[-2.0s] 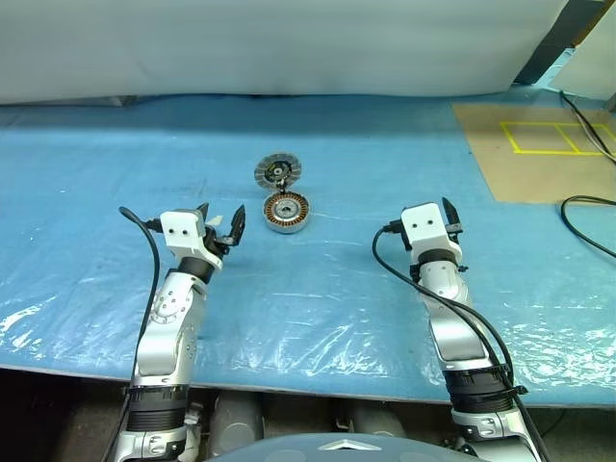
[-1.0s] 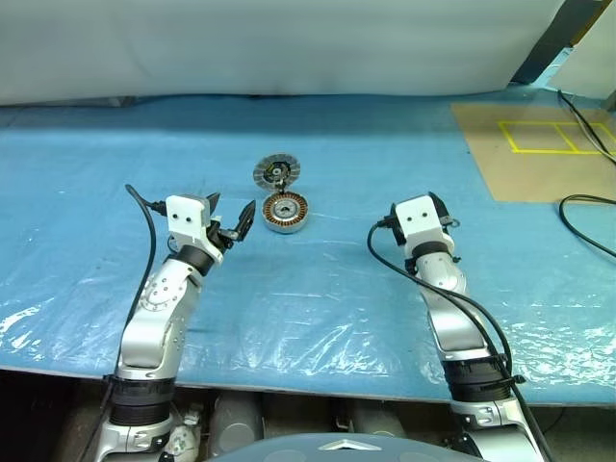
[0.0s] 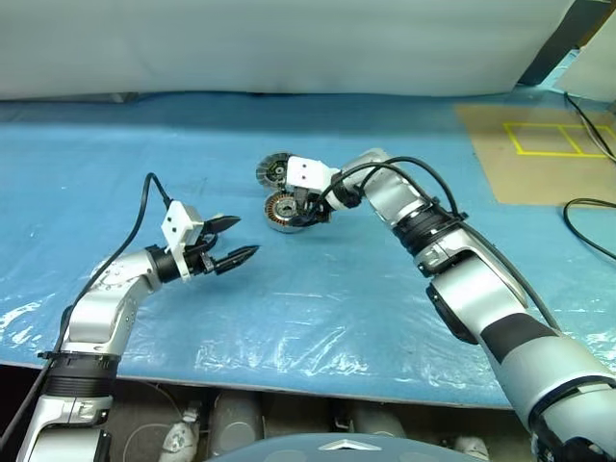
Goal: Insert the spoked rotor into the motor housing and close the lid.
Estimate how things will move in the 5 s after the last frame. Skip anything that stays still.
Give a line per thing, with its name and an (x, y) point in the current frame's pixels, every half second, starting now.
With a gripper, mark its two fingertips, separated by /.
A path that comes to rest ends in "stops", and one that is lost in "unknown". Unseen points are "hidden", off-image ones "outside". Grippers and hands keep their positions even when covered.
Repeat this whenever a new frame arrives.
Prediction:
motor housing with copper coils: (286, 212) (285, 212) (285, 213) (286, 213) (285, 215) (295, 222) (310, 250) (314, 257) (321, 260) (315, 259) (314, 259)
round finned motor lid: (278, 171) (276, 171) (276, 171) (276, 173) (274, 177) (284, 183) (303, 203) (305, 212) (317, 215) (309, 215) (308, 215)
left gripper: (241, 218)/(260, 246) (242, 223)/(263, 249) (242, 226)/(263, 251) (247, 229)/(268, 254) (251, 229)/(273, 253) (255, 229)/(277, 253) (261, 241)/(282, 265) (263, 240)/(284, 265) (265, 245)/(284, 272) (281, 251)/(299, 280) (289, 255)/(308, 285)
right gripper: (288, 222)/(286, 188) (280, 223)/(280, 190) (283, 228)/(281, 195) (287, 234)/(285, 200) (284, 234)/(284, 200) (293, 241)/(293, 207) (304, 268)/(298, 234) (304, 277)/(300, 236) (359, 262)/(373, 240) (430, 214)/(430, 204) (445, 226)/(443, 214)

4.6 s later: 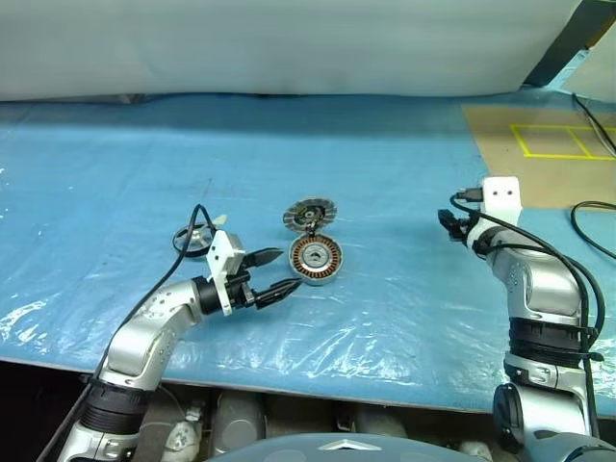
small metal ring: hidden hidden hidden hidden hidden (355, 237) (335, 245) (308, 255) stops
left gripper: (284, 250)/(302, 280) (290, 256)/(309, 286) (296, 262)/(316, 292) (294, 268)/(314, 296) (287, 268)/(306, 295) (286, 264)/(305, 293) (287, 257)/(305, 288) (286, 252)/(303, 284) (282, 254)/(300, 286) (281, 256)/(298, 288) (280, 258)/(297, 291)
right gripper: (442, 221)/(441, 210) (446, 228)/(444, 215) (450, 234)/(447, 219) (450, 237)/(448, 225) (438, 237)/(437, 230) (384, 237)/(387, 229) (333, 244)/(337, 237) (306, 256)/(309, 249) stops

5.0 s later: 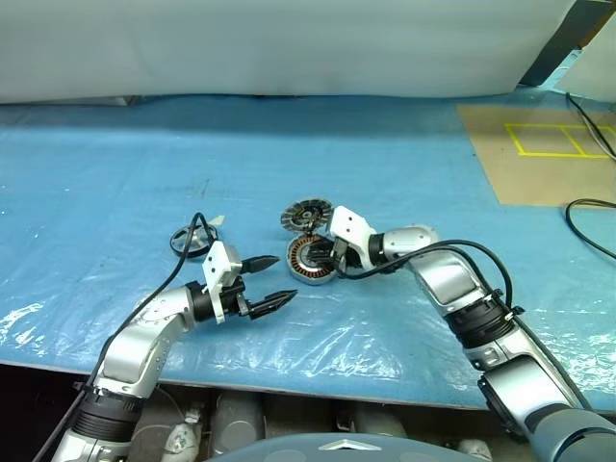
right gripper: (306, 257)/(309, 250) (307, 256)/(309, 250) (307, 255)/(310, 250) (304, 248)/(306, 243) (300, 245)/(303, 240) (303, 251)/(306, 246) (304, 250)/(307, 246) (306, 245)/(308, 240) (307, 257)/(309, 252) (307, 258)/(310, 253) (306, 250)/(309, 245)

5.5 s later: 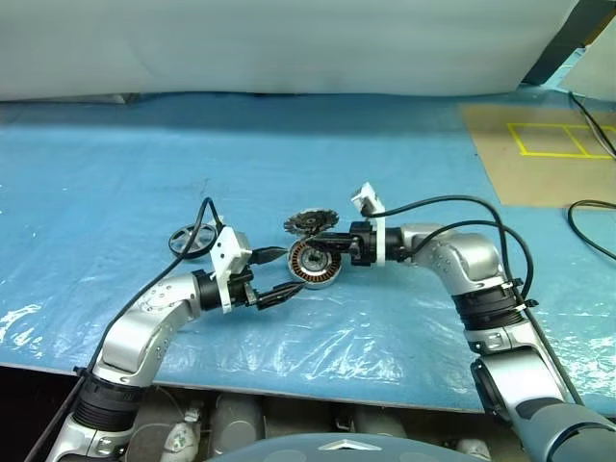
left gripper: (288, 250)/(305, 283) (290, 247)/(308, 280) (291, 246)/(310, 280) (288, 249)/(307, 284) (290, 250)/(307, 286) (292, 250)/(309, 285) (293, 249)/(310, 284) (295, 247)/(313, 281) (293, 248)/(311, 283) (286, 261)/(303, 295) (277, 269)/(292, 304)
right gripper: (305, 242)/(308, 238) (301, 243)/(304, 238) (301, 250)/(304, 245) (300, 266)/(303, 261) (303, 247)/(306, 243) (308, 246)/(311, 242) (310, 254)/(313, 249) (310, 250)/(313, 246) (308, 241)/(311, 237) (306, 251)/(309, 247) (309, 242)/(312, 237)

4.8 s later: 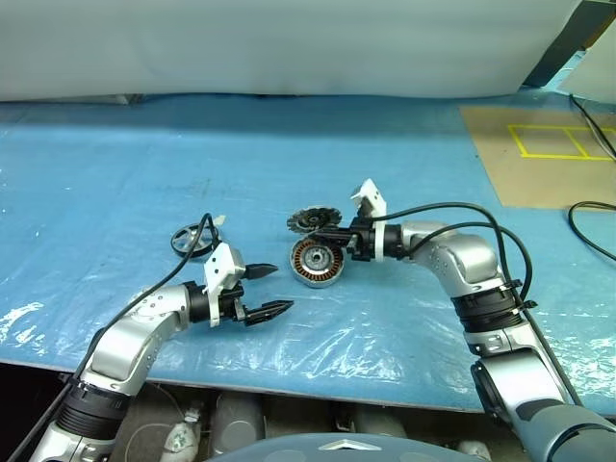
left gripper: (278, 268)/(294, 302) (275, 273)/(289, 307) (269, 281)/(281, 314) (269, 281)/(280, 315) (266, 283)/(277, 318) (262, 279)/(274, 313) (260, 276)/(271, 310) (260, 276)/(271, 310) (249, 254)/(261, 287) (218, 195)/(233, 227) (210, 195)/(218, 226)
right gripper: (308, 237)/(311, 232) (310, 248)/(313, 243) (310, 249)/(312, 244) (302, 230)/(305, 226) (310, 259)/(313, 254) (309, 258)/(312, 253) (309, 253)/(312, 249) (310, 255)/(313, 250) (313, 252)/(316, 247) (318, 260)/(320, 256) (328, 264)/(331, 259)

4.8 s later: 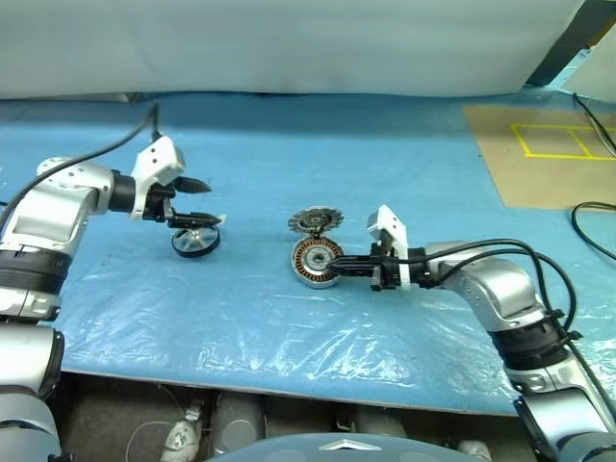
spoked rotor: (196, 241) (199, 240) (201, 239) (199, 240) (241, 255) (248, 260) (247, 262) stops
left gripper: (211, 189)/(221, 220) (208, 204)/(212, 234) (206, 219)/(202, 248) (202, 225)/(200, 251) (253, 235)/(252, 257) (248, 221)/(249, 243) (246, 226)/(244, 247) (249, 237)/(244, 257) (252, 247)/(244, 268) (247, 251)/(240, 273) (245, 252)/(242, 272)
right gripper: (325, 267)/(328, 262) (332, 260)/(335, 256) (338, 253)/(341, 250) (340, 250)/(343, 246) (344, 248)/(347, 243) (351, 247)/(354, 243) stops

